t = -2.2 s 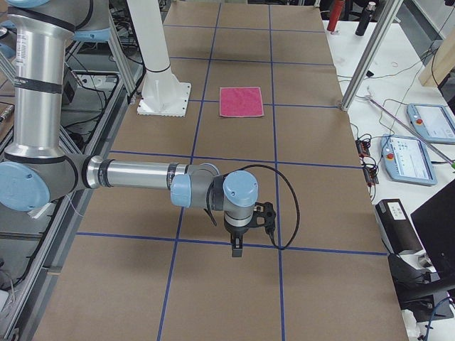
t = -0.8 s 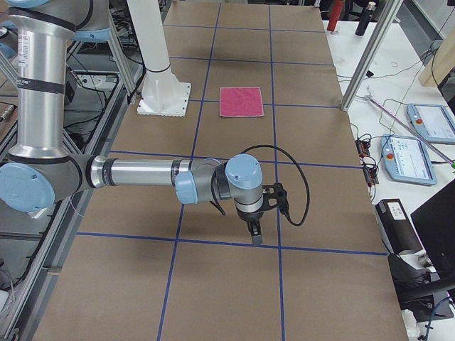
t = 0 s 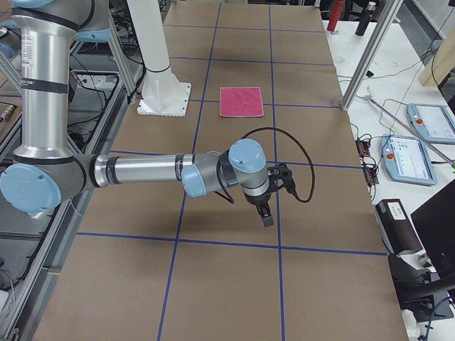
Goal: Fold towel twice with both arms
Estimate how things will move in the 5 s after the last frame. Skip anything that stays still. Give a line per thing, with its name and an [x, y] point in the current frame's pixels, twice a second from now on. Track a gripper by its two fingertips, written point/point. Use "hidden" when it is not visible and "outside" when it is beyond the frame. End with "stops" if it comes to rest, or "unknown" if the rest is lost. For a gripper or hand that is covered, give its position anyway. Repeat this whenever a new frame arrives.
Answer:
robot's left gripper: outside [268, 8]/[263, 13] [262, 24]/[260, 28] [256, 39]/[257, 42] [249, 53]/[251, 56] [244, 61]/[248, 63] stops
robot's right gripper: [259, 196]/[267, 219] [260, 160]/[265, 181] [259, 123]/[258, 142] [250, 106]/[244, 121] [241, 98]/[231, 111] [237, 96]/[225, 107] [231, 105]/[222, 113] [228, 109]/[220, 116] [226, 111]/[219, 118] [226, 112]/[220, 117] [224, 113]/[223, 115]

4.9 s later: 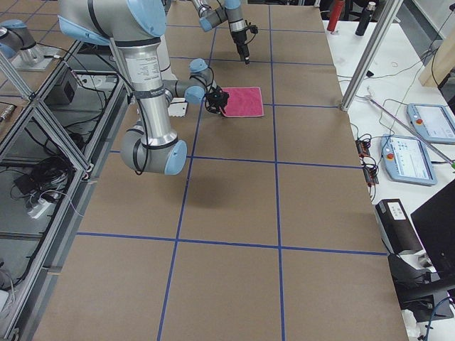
robot's left gripper: [243, 62]/[247, 65] [241, 63]/[245, 66] [233, 70]/[238, 73] [225, 79]/[230, 81] [226, 83]/[230, 86] [223, 85]/[226, 87] [220, 86]/[224, 89] stops

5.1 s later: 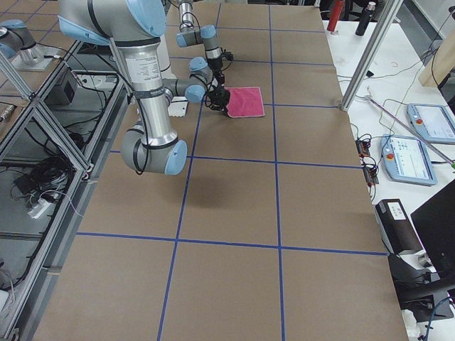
robot's left gripper: [221, 90]/[223, 91] [222, 89]/[223, 90] [222, 89]/[223, 89] [222, 88]/[222, 88] [220, 80]/[220, 80] [223, 79]/[223, 79] [229, 81]/[229, 81] [235, 80]/[235, 80] [241, 80]/[241, 80] [244, 81]/[244, 82] [245, 82]/[245, 82]
robot's right gripper: [227, 112]/[227, 112] [227, 111]/[227, 112] [227, 112]/[227, 112] [227, 109]/[227, 109] [219, 99]/[219, 99] [221, 101]/[221, 101] [232, 107]/[232, 107] [237, 106]/[237, 106] [239, 106]/[239, 106] [241, 105]/[241, 105] [244, 107]/[244, 107]

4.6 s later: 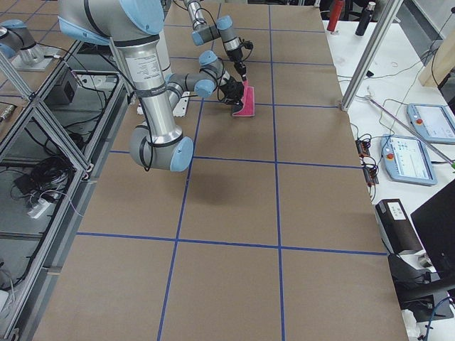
robot's left gripper: [244, 81]/[244, 81] [245, 82]/[245, 82] [246, 83]/[246, 83] [247, 80]/[250, 82] [245, 78]/[250, 81] [242, 79]/[247, 82] [239, 83]/[243, 86] [238, 84]/[241, 87] stops
robot's right gripper: [242, 105]/[242, 105] [245, 107]/[245, 107] [246, 107]/[246, 107] [253, 102]/[247, 109] [256, 96]/[246, 109] [260, 99]/[253, 112] [265, 105]/[260, 118] stops

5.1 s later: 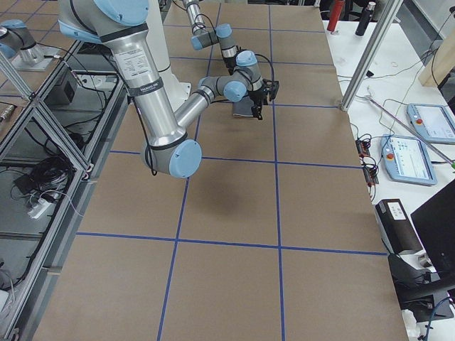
pink and grey towel: [244, 102] [243, 100] [242, 98] [242, 96] [242, 94] [243, 91] [243, 93] [242, 95] stops
robot's left gripper: [237, 87]/[239, 88] [237, 87]/[239, 88] [238, 86]/[238, 86] [240, 77]/[240, 77] [246, 72]/[246, 72] [245, 75]/[245, 75] [240, 83]/[240, 83] [241, 93]/[241, 93] [241, 95]/[241, 95] [238, 96]/[238, 96] [237, 95]/[237, 98]
robot's right gripper: [266, 106]/[261, 119] [266, 106]/[261, 119] [266, 106]/[261, 120] [268, 110]/[264, 124] [272, 126]/[271, 140] [274, 132]/[274, 146] stops

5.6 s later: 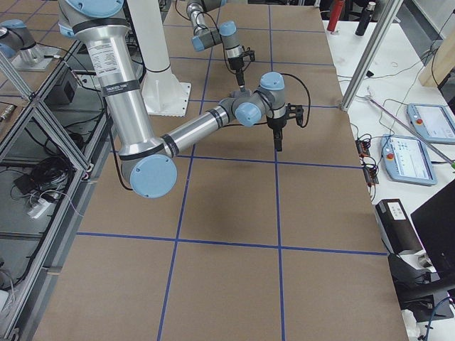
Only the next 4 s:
robot's left gripper: [244, 85]/[244, 91] [253, 55]/[251, 63] [261, 22]/[256, 30] outside/[257, 5] outside outside outside stops
robot's right gripper: [279, 136]/[280, 152] [278, 167]/[282, 185] [259, 203]/[263, 225] [236, 226]/[237, 251] [237, 228]/[237, 253] [245, 217]/[245, 241] stops

